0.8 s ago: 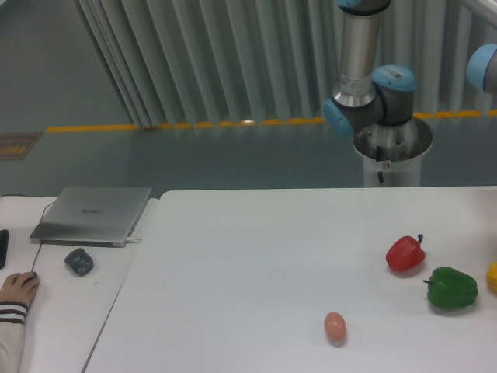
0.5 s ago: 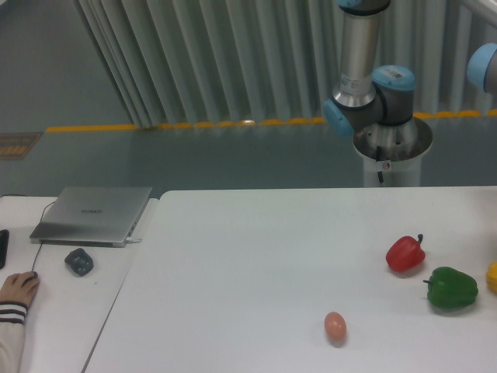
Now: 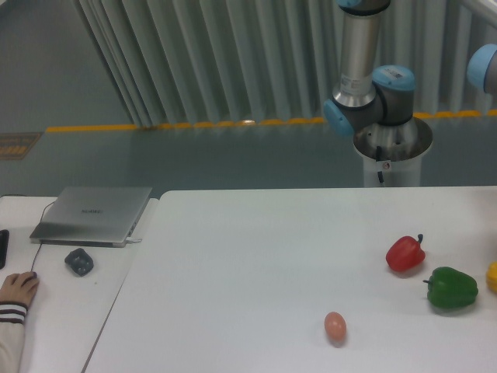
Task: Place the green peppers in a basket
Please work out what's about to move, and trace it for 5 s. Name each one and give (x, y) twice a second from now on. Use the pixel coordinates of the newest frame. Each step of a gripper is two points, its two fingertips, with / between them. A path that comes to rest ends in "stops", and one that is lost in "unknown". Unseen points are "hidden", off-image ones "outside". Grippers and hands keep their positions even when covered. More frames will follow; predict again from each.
green bell pepper: (452, 288) (452, 288) (452, 288) (452, 288) (452, 288) (452, 288) (452, 289) (452, 291) (470, 275) hidden hidden
gripper: outside outside (483, 273)/(462, 241) (471, 280)/(454, 246) (472, 290)/(455, 255) (472, 296)/(455, 261) (469, 303)/(452, 268) (464, 304)/(452, 279) (471, 288)/(459, 268) outside outside

